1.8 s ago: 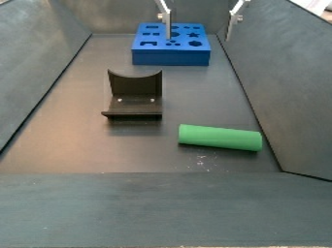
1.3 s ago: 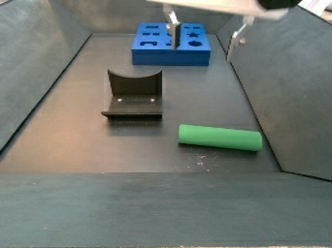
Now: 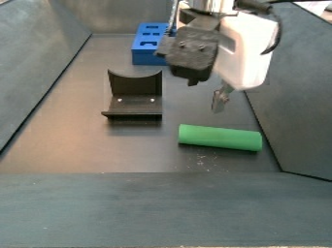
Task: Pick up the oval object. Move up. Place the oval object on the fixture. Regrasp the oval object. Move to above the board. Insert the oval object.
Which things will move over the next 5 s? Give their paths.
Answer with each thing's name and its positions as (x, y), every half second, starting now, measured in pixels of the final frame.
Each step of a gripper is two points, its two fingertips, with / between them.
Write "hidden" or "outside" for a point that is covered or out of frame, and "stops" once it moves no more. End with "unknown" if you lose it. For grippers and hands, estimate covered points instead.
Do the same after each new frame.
green oval peg: (220, 138) (220, 138) (220, 138) (220, 138) (221, 142) (225, 147) (225, 145) (225, 137) (227, 124) (231, 110) (237, 89)
gripper: (193, 86)/(215, 109) (194, 100)/(207, 125) (196, 113)/(199, 140) (201, 119)/(201, 148) (194, 130)/(191, 160) (194, 138)/(193, 152) (197, 137)/(196, 151) (195, 133)/(195, 146) (197, 117)/(196, 131) (198, 104)/(197, 117) (201, 84)/(200, 98)

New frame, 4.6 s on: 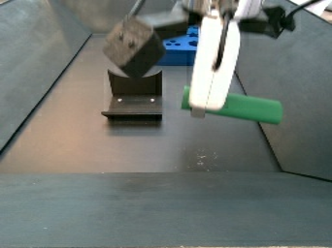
green oval peg: (232, 106) (239, 85) (226, 56) (205, 25) (175, 6) (160, 9) (142, 14) (133, 16) (132, 20) (135, 39) (135, 65)
gripper: (198, 100)/(198, 113) (202, 79)/(201, 92) (207, 54)/(207, 66) (173, 28)/(178, 37) (149, 10)/(158, 17) (140, 8)/(154, 14) (124, 25)/(144, 32) (120, 31)/(142, 33) (121, 32)/(143, 31) (126, 56)/(145, 56) (126, 83)/(144, 82)

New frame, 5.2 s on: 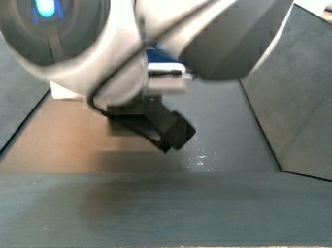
gripper: (125, 93)/(142, 92) (113, 93)/(151, 93) (107, 69)/(149, 69) (115, 59)/(158, 58) (140, 58)/(183, 58) (164, 60)/(205, 63) (170, 54)/(204, 61) (173, 53)/(200, 60) (175, 56)/(196, 59) (178, 60)/(190, 55) (184, 63)/(186, 49)

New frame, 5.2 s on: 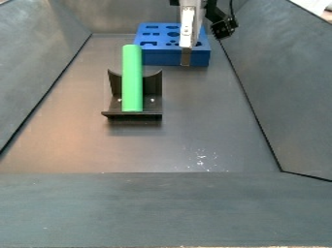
green oval peg: (132, 78) (132, 78) (132, 78) (132, 78) (132, 78) (130, 74) (127, 70) (115, 41) (101, 15) (92, 3) hidden
gripper: (185, 64)/(186, 50) (187, 64)/(188, 49) (181, 63)/(183, 48) (164, 63)/(164, 48) (151, 63)/(149, 48) (142, 64)/(136, 49) (134, 53)/(130, 46) (122, 24)/(116, 13) outside outside outside

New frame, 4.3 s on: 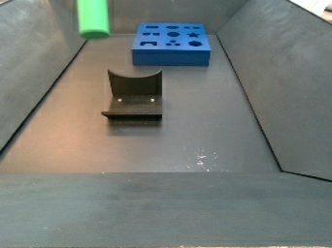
green oval peg: (92, 3) hidden hidden hidden hidden hidden hidden hidden (169, 0) (169, 1) (168, 3)

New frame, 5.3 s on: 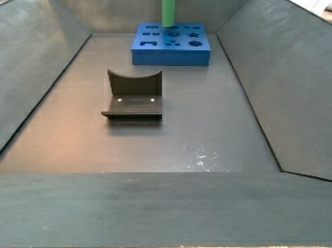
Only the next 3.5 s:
green oval peg: (168, 5) (171, 5) (172, 5) (173, 4) (175, 5) (174, 7) (172, 12) (172, 17)
gripper: outside outside outside outside outside outside outside (177, 2)/(175, 5)

